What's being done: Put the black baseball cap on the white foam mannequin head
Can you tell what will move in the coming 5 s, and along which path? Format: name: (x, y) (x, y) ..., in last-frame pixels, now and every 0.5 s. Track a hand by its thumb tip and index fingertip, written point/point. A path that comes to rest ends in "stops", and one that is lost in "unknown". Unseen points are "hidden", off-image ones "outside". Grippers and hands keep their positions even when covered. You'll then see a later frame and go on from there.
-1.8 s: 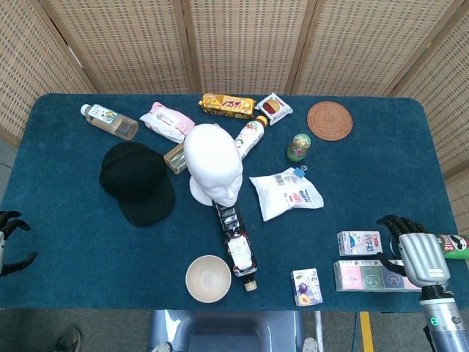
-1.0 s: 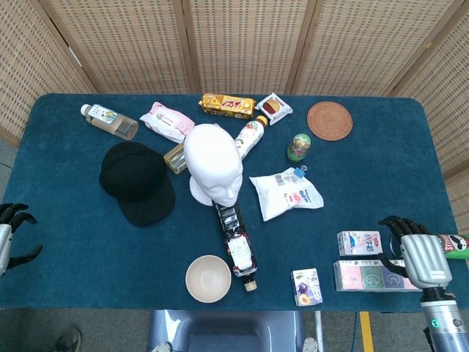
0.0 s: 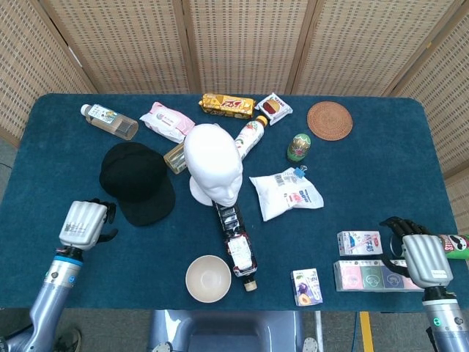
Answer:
black baseball cap: (137, 183) (137, 183) (137, 183) (137, 183) (135, 177) (132, 164) (128, 153) (125, 148) (116, 151) (126, 111) (171, 99)
left robot hand: (117, 230)/(111, 222) (139, 230)/(133, 216) (147, 227)/(144, 212) (151, 222)/(149, 206) (150, 214)/(148, 194) (143, 197)/(140, 174) (136, 181)/(132, 159) (129, 176)/(126, 154) (107, 159)/(99, 136) (111, 135)/(102, 104) (153, 128)/(151, 92)
right robot hand: (382, 256)/(380, 224) (385, 257)/(383, 225) (391, 257)/(390, 226) (396, 257)/(396, 227) (401, 257)/(401, 225) (403, 253)/(405, 221) (405, 250)/(406, 218) (405, 249)/(407, 216) (403, 249)/(404, 216) (402, 250)/(404, 216) (406, 251)/(408, 218)

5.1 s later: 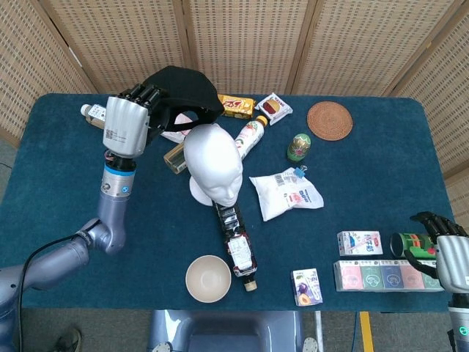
black baseball cap: (181, 98) (202, 109) (205, 127) (206, 140) (211, 151) (210, 155) (211, 157) stops
left robot hand: (163, 127)/(163, 91) (192, 141)/(196, 113) (196, 163)/(203, 145) (198, 180)/(206, 165) (203, 191)/(212, 177) (203, 194)/(211, 182) (203, 195)/(211, 182) (202, 195)/(210, 180) (199, 195)/(213, 169) (193, 194)/(213, 158) (166, 200)/(181, 165)

